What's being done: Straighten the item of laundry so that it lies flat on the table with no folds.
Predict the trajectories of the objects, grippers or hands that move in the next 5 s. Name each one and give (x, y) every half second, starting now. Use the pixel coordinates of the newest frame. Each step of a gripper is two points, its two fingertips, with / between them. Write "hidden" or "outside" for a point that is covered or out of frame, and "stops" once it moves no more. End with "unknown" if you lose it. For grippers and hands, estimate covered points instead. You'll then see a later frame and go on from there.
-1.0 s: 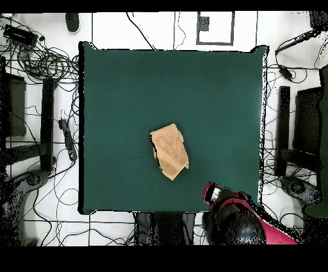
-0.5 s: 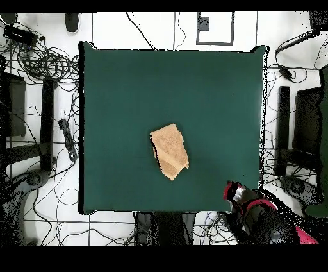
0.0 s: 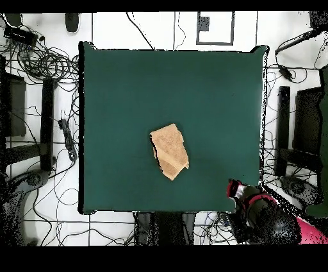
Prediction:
gripper: (231, 180)/(241, 183) (218, 172)/(228, 174) (206, 170)/(215, 171) (181, 167)/(191, 167) (177, 162)/(187, 163) (176, 171)/(185, 173) (161, 180)/(169, 185) (159, 185)/(166, 190) (164, 182)/(172, 188) (172, 177)/(179, 183) (173, 176)/(180, 182)

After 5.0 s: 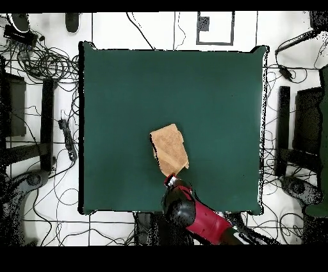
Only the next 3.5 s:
gripper: (173, 176)/(180, 182) (172, 176)/(179, 181) (166, 174)/(172, 180) (166, 175)/(172, 180) (171, 179)/(171, 179) (171, 179)/(171, 179) (171, 181)/(171, 182) (168, 181)/(168, 181)

